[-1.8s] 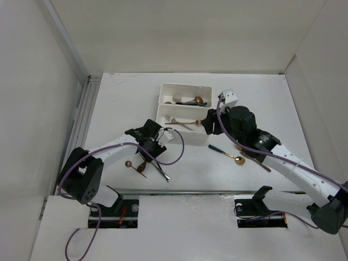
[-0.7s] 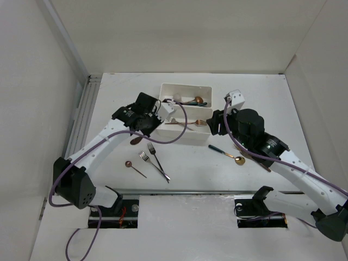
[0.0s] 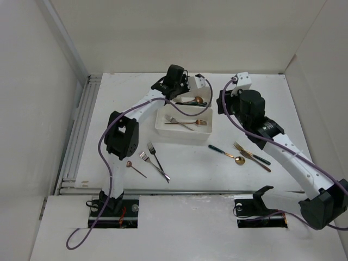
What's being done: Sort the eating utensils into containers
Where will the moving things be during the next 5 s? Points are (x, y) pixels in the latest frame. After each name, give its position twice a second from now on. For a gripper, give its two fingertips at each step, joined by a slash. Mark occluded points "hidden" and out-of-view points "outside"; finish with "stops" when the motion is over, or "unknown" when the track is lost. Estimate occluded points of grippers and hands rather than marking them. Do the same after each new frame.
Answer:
silver fork: (155, 166) (155, 166) (155, 166) (155, 166) (155, 166) (155, 166) (158, 168) (177, 120) (180, 123) (180, 128) (180, 126)
robot's left gripper: (181, 85)/(181, 86) (188, 87)/(189, 90) (177, 79)/(185, 90) (85, 81)/(109, 83) (77, 108)/(100, 104) (80, 108)/(102, 104) (80, 108)/(103, 104) (88, 107)/(108, 104) (129, 129)/(143, 126) (148, 152)/(162, 149) (151, 157)/(162, 156)
robot's right gripper: (217, 99)/(230, 97) (221, 96)/(234, 94) (223, 93)/(238, 89) (162, 150)/(167, 144) (152, 168)/(157, 162) (150, 167)/(154, 162) (154, 166)/(154, 166) (167, 107)/(167, 107) (176, 124)/(178, 115) (188, 105)/(196, 96) (213, 107)/(227, 99)

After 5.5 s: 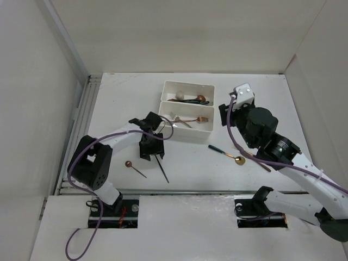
black fork: (158, 162) (158, 162) (158, 162) (158, 162) (158, 162) (158, 162) (158, 162) (159, 161) (162, 159) (171, 121) hidden
robot's left gripper: (151, 159)/(162, 158) (147, 149)/(158, 148) (130, 110)/(141, 107) (118, 106)/(130, 102) (114, 106)/(127, 101) (115, 106)/(127, 101) (104, 107)/(121, 100) (98, 107)/(115, 98) (97, 107)/(115, 98) (103, 111)/(120, 103) (124, 147)/(135, 138)
robot's right gripper: (220, 105)/(236, 99) (188, 125)/(207, 116) (201, 117)/(216, 116) (208, 122)/(214, 122) (211, 116)/(211, 116) (205, 109)/(221, 110) (160, 141)/(176, 131) (156, 167)/(162, 163) (160, 162)/(160, 162) (172, 116)/(172, 116) (181, 113)/(181, 113)

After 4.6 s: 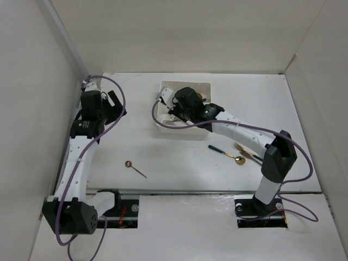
black fork: (173, 110) hidden hidden hidden hidden hidden (185, 119) stops
small copper spoon: (135, 169) (135, 169) (135, 169) (135, 169) (136, 168) (137, 167) (137, 154) (137, 129) (138, 109) hidden hidden
robot's left gripper: (108, 116)/(124, 108) (125, 151)/(137, 142) (130, 168)/(140, 161) (134, 171)/(142, 166) (133, 172)/(140, 167) (139, 170)/(141, 169) (136, 148)/(137, 147) (137, 123)/(138, 123) (137, 109)/(138, 110) (156, 62)/(157, 63) (180, 85)/(181, 86)
robot's right gripper: (179, 110)/(179, 110) (182, 114)/(182, 114) (183, 117)/(185, 108) (180, 111)/(185, 100) (187, 107)/(197, 96) (194, 97)/(205, 84) (222, 74)/(240, 62) (221, 77)/(240, 65) (213, 79)/(231, 67) (205, 81)/(222, 69) (211, 86)/(230, 74)

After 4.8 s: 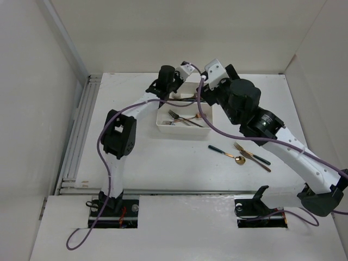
gold spoon with green handle: (227, 155) (227, 155) (227, 155) (227, 155) (227, 155) (224, 159) (231, 150) (204, 78) (189, 90) (184, 96) (182, 97)
robot's left gripper: (177, 79)/(178, 80) (178, 83)/(185, 90) (191, 76)/(198, 91) (223, 142)/(218, 156) (225, 148)/(220, 156) (217, 157)/(216, 159) (223, 148)/(222, 150) (199, 80)/(200, 82) (184, 88)/(185, 90) (180, 82)/(185, 95) (164, 53)/(177, 63)
robot's right gripper: (207, 84)/(224, 72) (213, 106)/(230, 95) (234, 110)/(252, 113) (267, 92)/(290, 99) (268, 99)/(292, 103) (270, 99)/(294, 103) (258, 98)/(282, 98) (254, 86)/(276, 88) (252, 95)/(274, 97) (250, 114)/(270, 111) (254, 150)/(263, 145)

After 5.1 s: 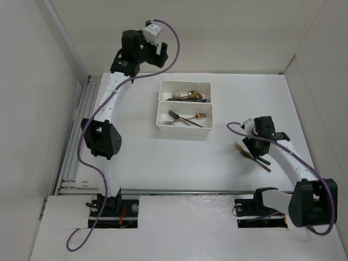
gold fork with green handle: (252, 153) (253, 149) (255, 141) (254, 139) (254, 139) (257, 136) (245, 124) (201, 110) (191, 122) stops
robot's left gripper: (153, 48)/(168, 56) (132, 66)/(146, 66) (106, 63)/(120, 61) (100, 64)/(115, 62) (95, 65)/(112, 65) (84, 69)/(101, 68) (79, 72)/(95, 70) (79, 71)/(95, 69) (77, 72)/(94, 70) (77, 70)/(94, 68) (69, 63)/(87, 62)
robot's right gripper: (256, 155)/(264, 150) (258, 155)/(264, 149) (261, 142)/(261, 142) (258, 122)/(265, 114) (256, 143)/(261, 133) (263, 143)/(264, 142) (258, 128)/(259, 127) (207, 103)/(207, 101) (197, 119)/(199, 102) (250, 144)/(258, 128) (250, 162)/(257, 151)

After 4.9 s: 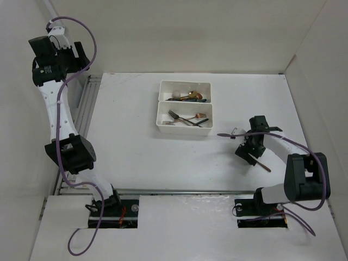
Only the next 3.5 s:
brown fork: (256, 160) (257, 158) (246, 137) (204, 99) (186, 120) stops
robot's left gripper: (71, 63)/(89, 61) (56, 66)/(75, 63) (53, 65)/(72, 63) (56, 69)/(75, 67) (59, 75)/(82, 73) (58, 90)/(84, 91) (62, 96)/(87, 95) (63, 96)/(88, 96)
robot's right gripper: (249, 163)/(258, 150) (253, 156)/(253, 156) (243, 135)/(243, 135) (189, 97)/(189, 97) (183, 117)/(189, 101) (290, 75)/(312, 85) (324, 98)/(334, 121) (319, 101)/(330, 123)

